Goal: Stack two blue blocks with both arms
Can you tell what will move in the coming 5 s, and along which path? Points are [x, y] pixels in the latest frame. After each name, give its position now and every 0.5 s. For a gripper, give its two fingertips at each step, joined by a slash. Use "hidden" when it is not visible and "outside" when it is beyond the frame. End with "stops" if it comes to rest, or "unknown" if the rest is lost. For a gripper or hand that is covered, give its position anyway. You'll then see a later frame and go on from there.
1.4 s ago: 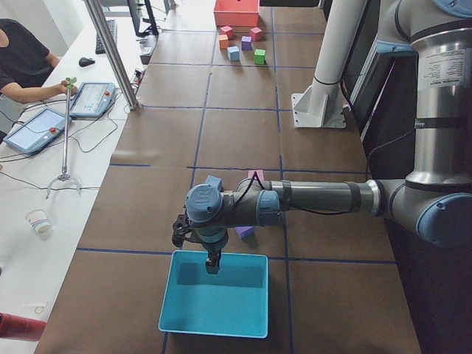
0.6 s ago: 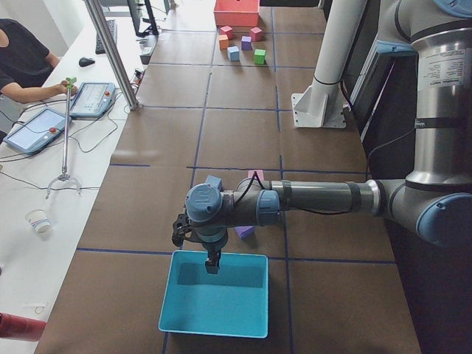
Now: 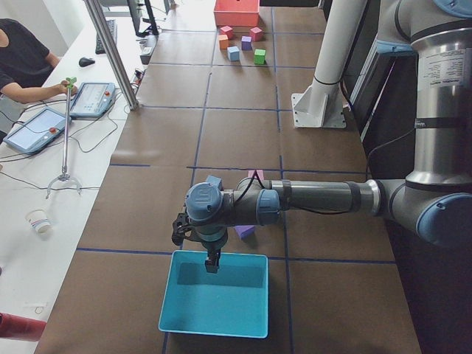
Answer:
robot's right gripper: [238, 0]/outside [238, 0]/outside outside [226, 11]/[225, 6] [228, 38]/[226, 32] [231, 50]/[228, 44] [231, 51]/[228, 45] [234, 54]/[231, 48] [235, 56]/[232, 50] [234, 55]/[232, 51] [229, 50]/[227, 46]

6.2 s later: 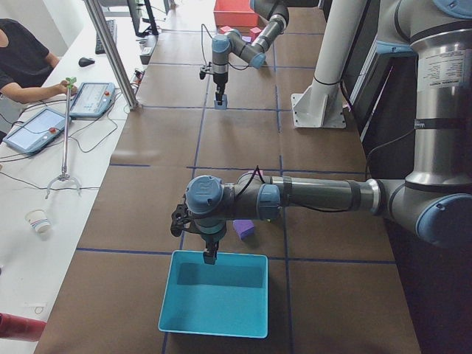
robot's left gripper: [215, 258]/[220, 231] [214, 258]/[220, 230] [214, 258]/[220, 230] [214, 258]/[220, 230] [214, 257]/[220, 230] [201, 237]/[209, 211] [193, 178]/[202, 158] [195, 175]/[204, 158] [200, 188]/[208, 171] [205, 190]/[213, 174] [211, 192]/[219, 176]
robot's right gripper: [220, 105]/[222, 100] [221, 107]/[223, 102] [221, 107]/[223, 101] [221, 108]/[224, 98] [222, 95]/[225, 84] [226, 69]/[229, 58] [217, 38]/[217, 28] [214, 26]/[212, 18] [217, 22]/[215, 15] stops

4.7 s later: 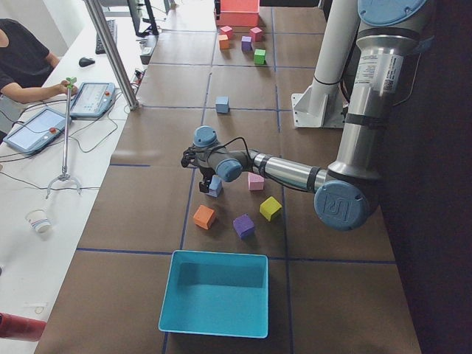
light blue block: [212, 186] [213, 185] [214, 174] [216, 143] [217, 113] [223, 97] [224, 93] [222, 94] stops
robot's left gripper: [208, 191]/[216, 175] [212, 192]/[220, 176] [214, 186]/[219, 176] [212, 159]/[216, 150] [218, 115]/[221, 107] [226, 95]/[227, 87] [225, 96]/[226, 89] [223, 98]/[225, 90] stops
robot's right gripper: [218, 20]/[217, 13] [218, 19]/[217, 12] [219, 18]/[218, 11] [225, 16]/[224, 9] [233, 12]/[232, 6] [237, 7]/[236, 2] stops

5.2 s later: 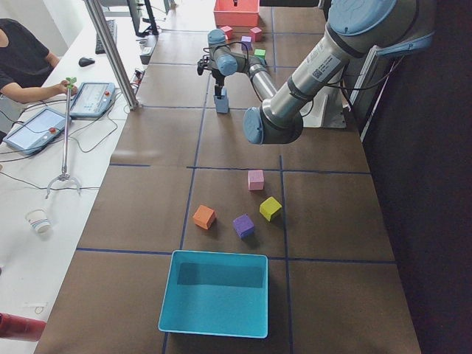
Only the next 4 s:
robot's left gripper: [220, 99]/[223, 87] [217, 96]/[220, 84] [214, 91]/[216, 77] [208, 116]/[213, 101] [190, 170]/[199, 151] [185, 243]/[195, 217] [211, 280]/[219, 252] [209, 268]/[215, 241] [212, 267]/[218, 240]

